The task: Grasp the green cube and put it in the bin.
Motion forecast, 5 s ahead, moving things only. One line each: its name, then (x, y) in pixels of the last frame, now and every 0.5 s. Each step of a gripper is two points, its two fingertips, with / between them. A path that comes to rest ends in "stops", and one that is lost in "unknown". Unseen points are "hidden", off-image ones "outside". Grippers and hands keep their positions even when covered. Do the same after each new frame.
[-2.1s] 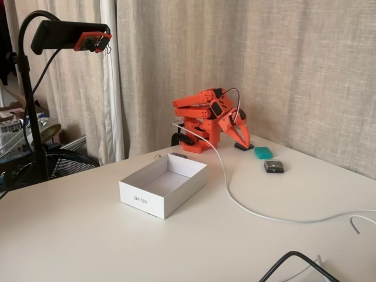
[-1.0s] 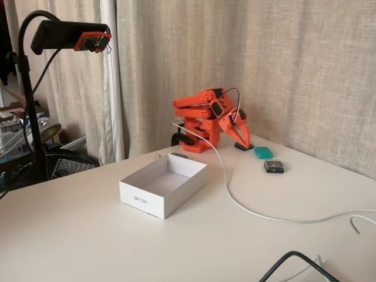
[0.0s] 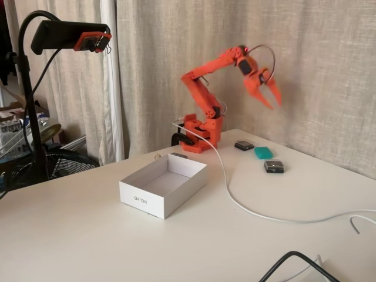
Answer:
green block: (263, 153) (263, 153) (263, 153) (263, 153) (263, 153) (260, 153) (258, 153) (260, 155) (271, 151) (255, 146) (210, 155)
gripper: (273, 111)/(280, 107) (257, 124)/(271, 122) (248, 144)/(263, 144) (255, 149)/(274, 147) (252, 153)/(271, 152) (249, 156)/(265, 155) (249, 156)/(260, 155) (250, 156)/(261, 156) (266, 157)/(278, 154) (267, 150)/(283, 146) (184, 170)/(194, 169)

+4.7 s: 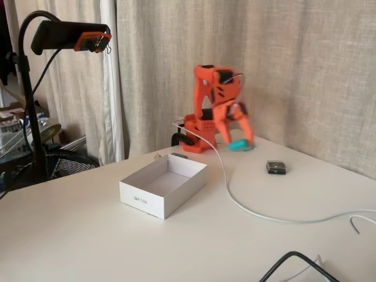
green block: (240, 145) (190, 162) (176, 184) (176, 189) stops
gripper: (238, 156)/(254, 152) (175, 174)/(184, 175) (166, 175)/(178, 176) (231, 153)/(251, 144) (279, 107)/(291, 88) (251, 141)/(264, 131) (239, 152)/(252, 146) (238, 151)/(238, 151) stops

